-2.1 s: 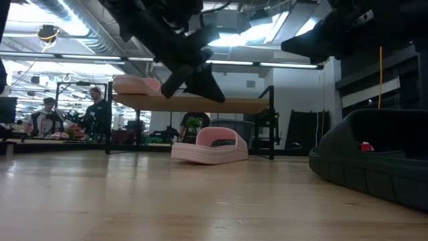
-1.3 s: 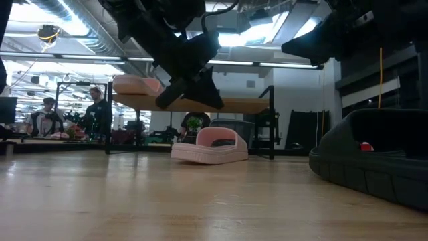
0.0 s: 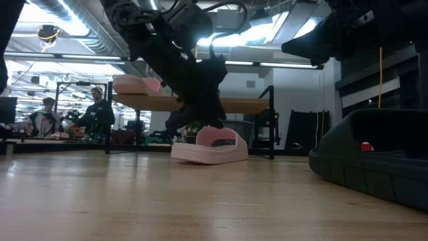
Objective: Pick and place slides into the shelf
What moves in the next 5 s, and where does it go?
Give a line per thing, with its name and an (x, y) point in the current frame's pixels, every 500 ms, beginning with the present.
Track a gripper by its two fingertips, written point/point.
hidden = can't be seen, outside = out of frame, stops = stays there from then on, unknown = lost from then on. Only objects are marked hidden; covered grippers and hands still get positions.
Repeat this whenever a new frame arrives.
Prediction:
pink slide sandal: (210, 147) (210, 147) (210, 147) (210, 147) (210, 147) (210, 147) (210, 147) (210, 132) (202, 94) (189, 67) (184, 60)
robot's left gripper: (223, 119)/(220, 126) (224, 121)/(220, 128) (224, 129)/(220, 136) (222, 130)/(219, 137) (223, 129)/(220, 137) (222, 131)/(221, 134) (222, 132)/(221, 132) (223, 121)/(223, 121) (216, 82)/(216, 83) (199, 53)/(199, 53) (193, 48)/(193, 48)

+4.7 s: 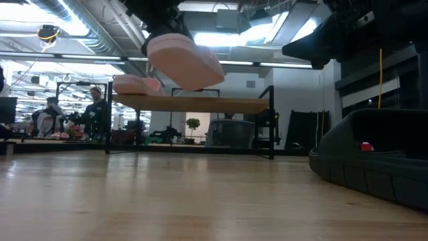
pink slide sandal: (185, 62) (184, 59) (179, 65) (177, 70) (176, 75) (175, 81) (175, 84) (173, 84) (170, 86) stops
robot's left gripper: (197, 51)/(196, 51) (194, 47)/(194, 47) (187, 56)/(187, 56) (183, 62)/(183, 62) (182, 65)/(182, 65) (182, 75)/(182, 75) (181, 78)/(181, 78) (180, 79)/(180, 79) (179, 80)/(179, 81) stops
robot's right gripper: (281, 49)/(281, 50) (281, 49)/(281, 50) (279, 51)/(279, 52) (277, 54)/(277, 54) (277, 54)/(277, 54) (276, 56)/(275, 56) stops

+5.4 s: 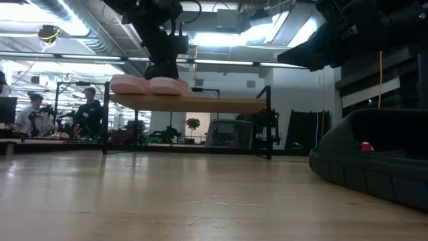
robot's left gripper: (177, 78)/(175, 82) (177, 77)/(175, 82) (177, 77)/(175, 81) (174, 79)/(171, 83) (174, 64)/(171, 69) (165, 22)/(164, 24) (168, 35)/(168, 35) (155, 43)/(155, 43) (141, 54)/(141, 54) (141, 48)/(141, 48) (141, 50)/(141, 50)
robot's right gripper: (276, 58)/(276, 58) (276, 59)/(276, 59) (276, 60)/(276, 60) (276, 60)/(276, 60) (277, 61)/(277, 61) (275, 53)/(275, 54) (275, 28)/(274, 29) (281, 24)/(280, 25) outside (361, 31)/(361, 31) (372, 64)/(370, 65)

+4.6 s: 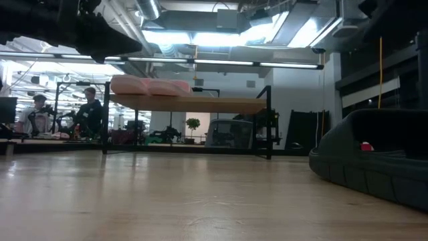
black slide sandal: (380, 153) (380, 153) (380, 153) (380, 153) (380, 153) (379, 153) (379, 152) (378, 152) (373, 149) (332, 123) (288, 74)
robot's right gripper: (365, 41)/(365, 41) (371, 72)/(368, 72) (368, 113)/(358, 107) (369, 127)/(358, 117) (369, 129)/(359, 120) (374, 138)/(364, 129) (364, 137)/(357, 128) (360, 134)/(359, 133) (355, 132)/(355, 132) (319, 103)/(319, 103) (278, 59)/(278, 58)

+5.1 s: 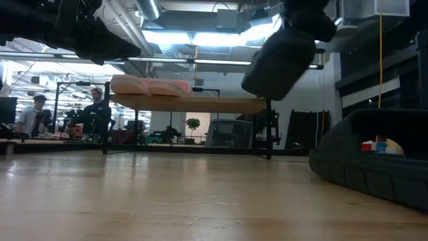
black slide sandal: (279, 64) (247, 63) (232, 64) (221, 70) (215, 78) (212, 78) (211, 80) (211, 80) (208, 84) stops
robot's right gripper: (271, 55)/(271, 55) (239, 49)/(239, 49) (234, 49)/(234, 49) (221, 56)/(221, 56) (216, 66)/(216, 66) (214, 66)/(214, 66) (214, 69)/(214, 69) (215, 70)/(215, 70) (212, 76)/(212, 76) stops

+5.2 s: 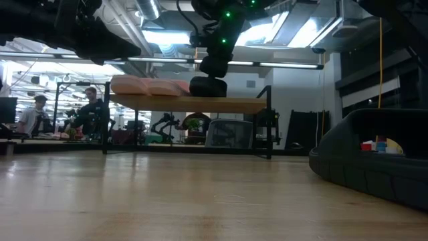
robot's right gripper: (210, 79)/(210, 79) (212, 80)/(212, 79) (212, 80)/(212, 79) (210, 81)/(210, 80) (208, 81)/(209, 79) (206, 81)/(208, 78) (203, 70)/(206, 65) (209, 39)/(209, 38) (223, 39)/(223, 39) (223, 61)/(223, 61) (245, 53)/(245, 53)

